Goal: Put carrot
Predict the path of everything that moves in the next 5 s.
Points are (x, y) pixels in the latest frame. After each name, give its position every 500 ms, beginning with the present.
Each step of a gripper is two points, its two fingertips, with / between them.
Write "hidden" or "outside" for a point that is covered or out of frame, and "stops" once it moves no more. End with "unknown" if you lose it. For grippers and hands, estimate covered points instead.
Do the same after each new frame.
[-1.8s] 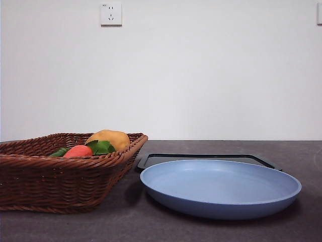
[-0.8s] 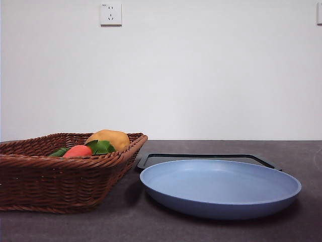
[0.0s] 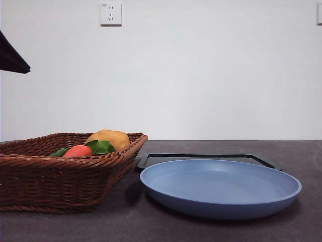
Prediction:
toy carrot with green leaves: (82, 155) (82, 155) (82, 155) (82, 155) (82, 155) (87, 155) (130, 62) (190, 61) (220, 121) (209, 149) (200, 146)
blue plate: (221, 189) (221, 189) (222, 189) (237, 173) (251, 147) (253, 142) (251, 143) (245, 147) (241, 151) (226, 160) (207, 154)
left gripper: (30, 68)/(28, 72) (38, 59)/(26, 76) (42, 55)/(26, 77) (62, 71)/(39, 91) (85, 136)/(53, 141) (84, 166)/(68, 166) (134, 61)/(114, 70) (198, 59)/(173, 69) (225, 108)/(199, 120) (192, 13)/(168, 40) (107, 0)/(88, 1)
right gripper: outside (276, 172)/(302, 185) (280, 177)/(293, 184) (299, 160)/(305, 163) (312, 129)/(317, 133) (313, 125)/(318, 129) (312, 125)/(317, 129) (307, 127)/(312, 131) (305, 129)/(310, 133) (286, 141)/(290, 143) (251, 146)/(255, 146)

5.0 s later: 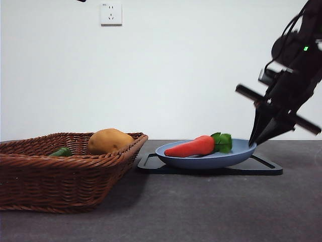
toy carrot with green leaves: (199, 146) (203, 148) (205, 149) stops
left gripper: (103, 0)/(85, 0) (102, 0)/(86, 6) (88, 0)/(74, 20) (30, 0)/(17, 26) outside outside outside outside outside outside outside
right gripper: (250, 146)/(254, 146) (269, 117)/(272, 118) (290, 79)/(294, 81) (308, 28)/(310, 31) (300, 48)/(302, 52) (293, 66)/(295, 70) (294, 66)/(296, 70) (294, 66)/(296, 70) outside outside outside

